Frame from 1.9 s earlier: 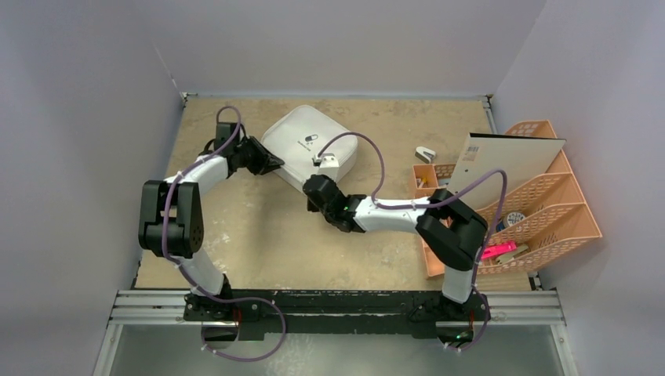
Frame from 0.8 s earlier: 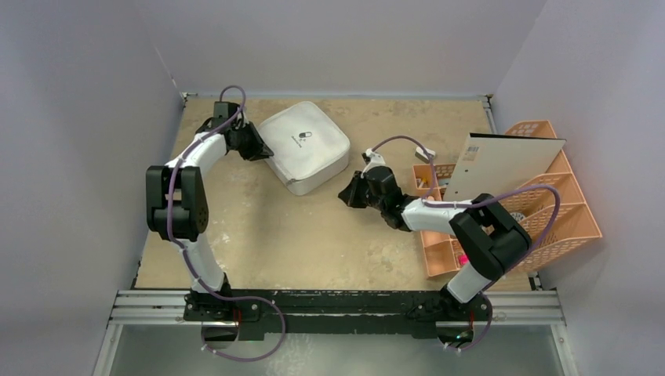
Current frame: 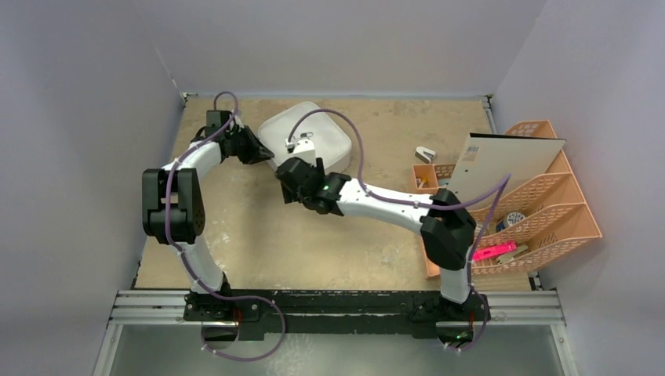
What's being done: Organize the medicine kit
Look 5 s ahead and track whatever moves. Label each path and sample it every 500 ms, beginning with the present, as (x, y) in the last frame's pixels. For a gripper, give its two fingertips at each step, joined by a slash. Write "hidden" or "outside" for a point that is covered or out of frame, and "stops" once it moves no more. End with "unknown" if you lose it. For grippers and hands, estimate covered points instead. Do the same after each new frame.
robot's left gripper: (271, 156)/(273, 155) (268, 160)/(269, 158) (268, 160)/(269, 158) (267, 160)/(269, 158) (267, 161)/(269, 159) (267, 161)/(269, 159) (267, 165)/(269, 163) (265, 162)/(266, 160) (263, 162)/(265, 160) (260, 162)/(263, 158) (283, 172)/(292, 165)
robot's right gripper: (290, 189)/(312, 183) (287, 185)/(307, 179) (295, 183)/(306, 180) (293, 185)/(310, 181) (293, 188)/(309, 184) (298, 186)/(299, 185) (302, 193)/(303, 193) (301, 191)/(302, 191) (306, 190)/(306, 190) stops

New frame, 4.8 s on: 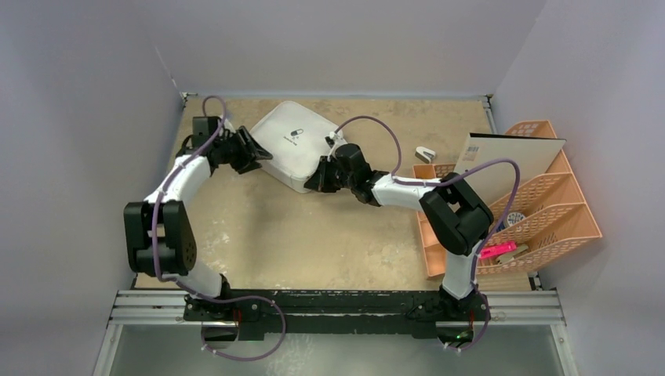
white zippered medicine case: (295, 145) (295, 145) (303, 144) (311, 143) (314, 143) (314, 142) (309, 146) (306, 150) (308, 150) (313, 149) (319, 147)
robot's left gripper: (263, 164)/(272, 156) (294, 178)/(302, 171) (295, 175)/(296, 174) (294, 173)/(295, 173) (295, 172)/(296, 171) (293, 168)/(294, 167) (241, 154)/(246, 151) (283, 177)/(292, 170) (290, 180)/(297, 174) (291, 171)/(292, 170) (288, 168)/(289, 168)
robot's right gripper: (307, 185)/(307, 185) (306, 185)/(306, 185) (308, 186)/(308, 186) (313, 184)/(313, 184) (327, 178)/(327, 178) (342, 169)/(343, 169) (314, 189)/(315, 189) (310, 190)/(311, 190) (310, 191)/(311, 191) (318, 192)/(318, 192) (335, 186)/(336, 186)

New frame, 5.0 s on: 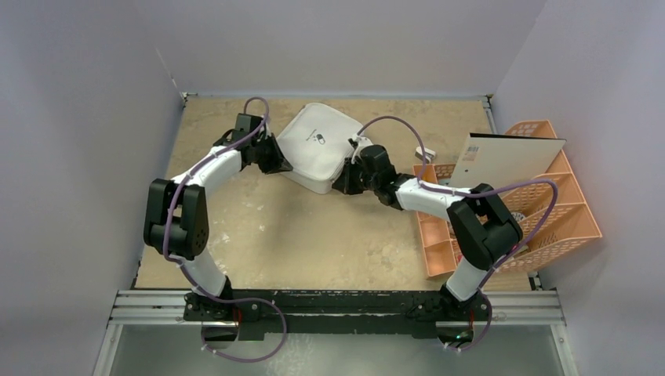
white zippered medicine case: (319, 146) (317, 146) (312, 148) stops
robot's left gripper: (288, 168)/(289, 168) (270, 166)/(273, 165) (272, 172)/(282, 166) (274, 182)/(284, 174) (278, 182)/(280, 180) (279, 180)/(280, 179) (278, 178)/(280, 177) stops
robot's right gripper: (336, 185)/(336, 185) (334, 181)/(334, 181) (316, 189)/(316, 189) (294, 198)/(294, 198) (298, 197)/(298, 197) (309, 189)/(309, 189) (318, 185)/(318, 185) (323, 188)/(325, 187) (293, 192)/(299, 185) (288, 193)/(295, 185) (292, 183)/(292, 183)

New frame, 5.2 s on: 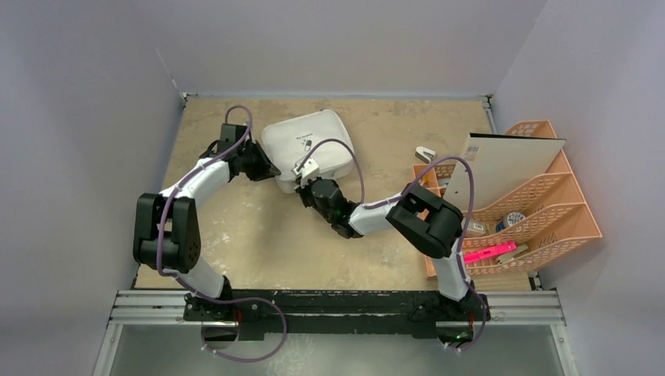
white zippered medicine case: (308, 150) (306, 150) (306, 150) (305, 149) (304, 148) (302, 146) (301, 144) (303, 147) (299, 149) (292, 151) (292, 150)
robot's left gripper: (278, 174)/(279, 173) (277, 174)/(279, 174) (278, 175)/(279, 174) (277, 174)/(279, 174) (276, 172)/(277, 172) (274, 170)/(276, 169) (278, 171)/(279, 170) (280, 175)/(282, 175) (275, 176)/(277, 175) (267, 177)/(269, 176) (261, 173)/(263, 172)
robot's right gripper: (299, 181)/(299, 181) (301, 181)/(304, 178) (293, 191)/(301, 180) (291, 191)/(297, 180) (288, 189)/(293, 179) (290, 176)/(291, 174) (299, 173)/(299, 173) (314, 173)/(314, 173) (328, 168)/(328, 168) (330, 165)/(330, 165) (343, 160)/(343, 160)

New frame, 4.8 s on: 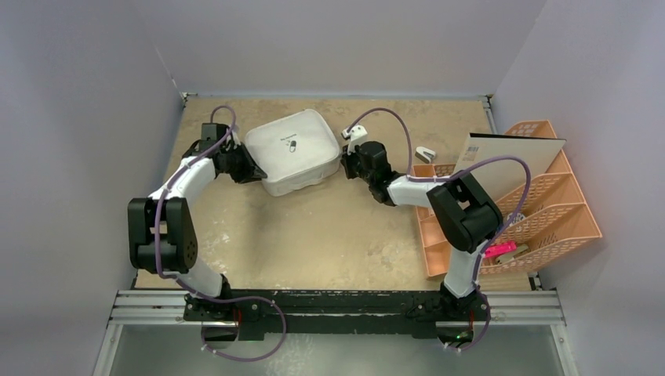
robot's left gripper: (262, 176)/(263, 175) (252, 152)/(256, 150) (287, 170)/(296, 164) (282, 184)/(292, 174) (283, 186)/(288, 180) (285, 182)/(286, 181) (283, 182)/(285, 181) (285, 179)/(286, 179) (285, 179)/(286, 178) stops
robot's right gripper: (344, 159)/(344, 159) (337, 163)/(337, 163) (322, 172)/(322, 172) (301, 189)/(301, 189) (300, 192)/(300, 192) (302, 191)/(302, 191) (307, 188)/(307, 188) (310, 184)/(310, 184) (314, 182)/(314, 182) (317, 178)/(317, 178) (319, 173)/(319, 173)

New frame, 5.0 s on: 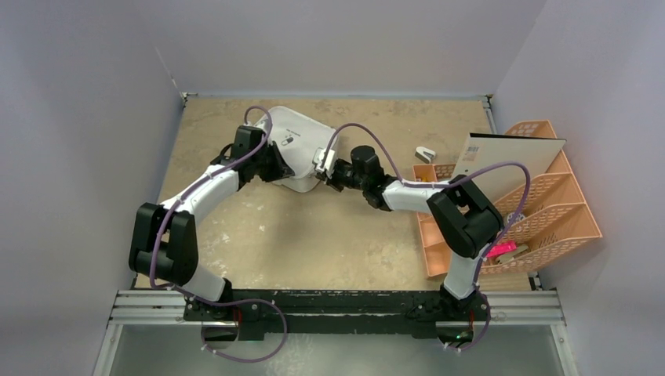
robot's left gripper: (289, 176)/(290, 175) (284, 182)/(285, 182) (285, 185)/(294, 181) (286, 185)/(295, 181) (276, 180)/(287, 173) (272, 178)/(280, 172) (276, 172)/(277, 171) (281, 171)/(282, 170) stops
robot's right gripper: (319, 173)/(319, 173) (343, 160)/(343, 160) (320, 181)/(328, 171) (300, 203)/(310, 189) (302, 190)/(309, 183) (297, 187)/(304, 181) (288, 191)/(294, 184) (288, 184)/(288, 183) (300, 195)/(306, 191) (296, 185)/(306, 179) (300, 181)/(303, 179)

